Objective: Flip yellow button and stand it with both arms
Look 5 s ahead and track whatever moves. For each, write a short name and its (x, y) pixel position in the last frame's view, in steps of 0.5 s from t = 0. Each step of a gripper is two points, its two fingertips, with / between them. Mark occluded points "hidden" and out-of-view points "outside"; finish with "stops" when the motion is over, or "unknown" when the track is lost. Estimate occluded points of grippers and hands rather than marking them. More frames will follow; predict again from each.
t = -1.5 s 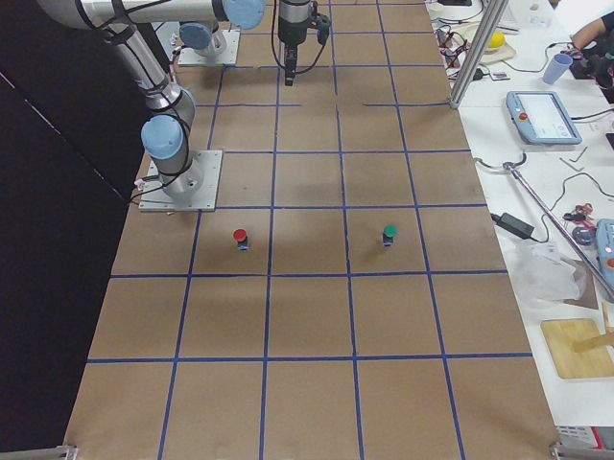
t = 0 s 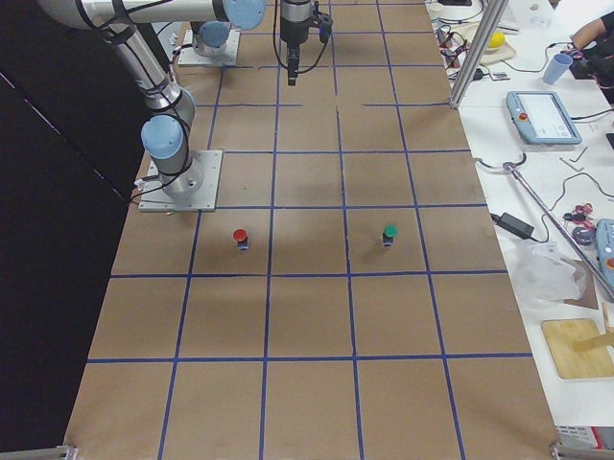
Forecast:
robot's left gripper: outside outside outside (325, 1)/(308, 4) (324, 4)/(307, 6) (322, 6)/(309, 8) (319, 7)/(311, 8) (319, 10)/(312, 11) (314, 16)/(308, 14) (315, 7)/(311, 0) (321, 1)/outside
robot's right gripper: (292, 66)/(292, 85) (292, 67)/(291, 85) (292, 67)/(291, 85) (292, 67)/(291, 86) (292, 66)/(292, 85) (295, 65)/(294, 84) (306, 51)/(300, 72) (324, 30)/(311, 53) (333, 16)/(315, 38) (335, 19)/(317, 41) (339, 8)/(316, 26)

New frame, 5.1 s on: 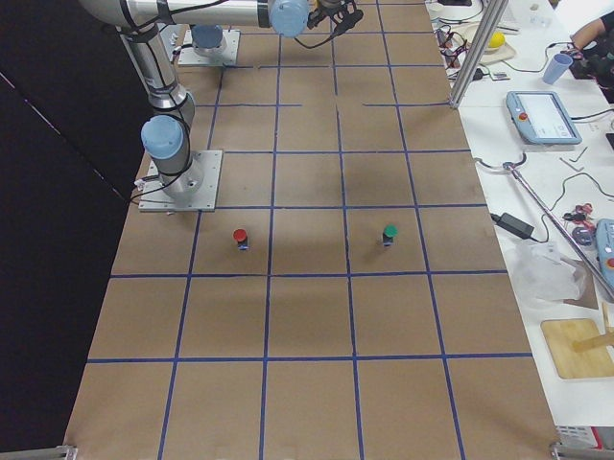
robot's right gripper: (339, 6)/(316, 23) outside/(311, 14) outside/(314, 5) outside/(318, 1) outside/(317, 8) outside/(318, 6) outside/(320, 4) outside outside (343, 3)/(334, 9) (347, 45)/(341, 53)

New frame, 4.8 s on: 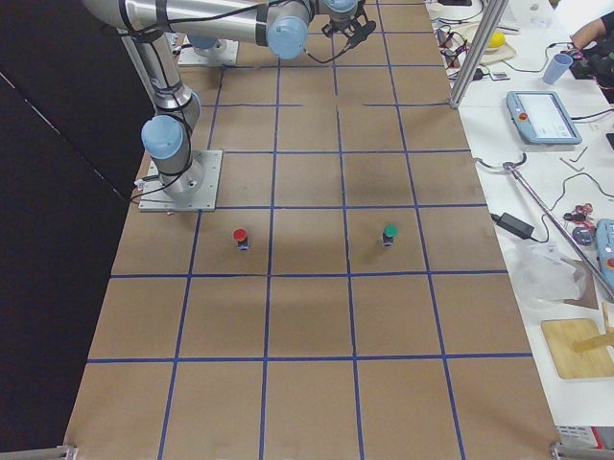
yellow push button: (331, 26) (331, 71) (330, 117) (328, 160) (323, 197) (320, 217) (318, 230) stops
robot's left gripper: outside outside (344, 5)/outside (346, 18)/(338, 6) (345, 13)/(341, 11) outside/(347, 1) outside outside outside outside outside
robot's right gripper: (348, 24)/(340, 31) (344, 76)/(339, 85) (336, 116)/(338, 125) (332, 153)/(338, 160) (323, 188)/(332, 192) (317, 211)/(327, 214) (315, 223)/(324, 225) (311, 224)/(324, 226) (305, 222)/(330, 228) (307, 211)/(332, 223) (308, 182)/(327, 203)

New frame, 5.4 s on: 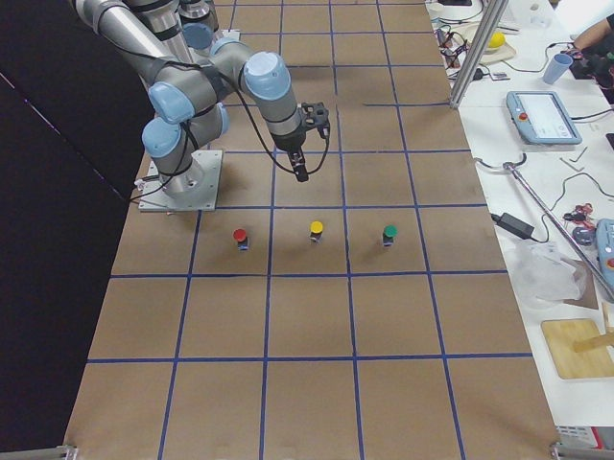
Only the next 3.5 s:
robot's right gripper: (298, 154)/(305, 181) (300, 122)/(298, 148) (309, 103)/(305, 129) (324, 81)/(319, 103) (323, 65)/(319, 84) (313, 71)/(310, 89) (314, 69)/(310, 87) (314, 65)/(310, 84)

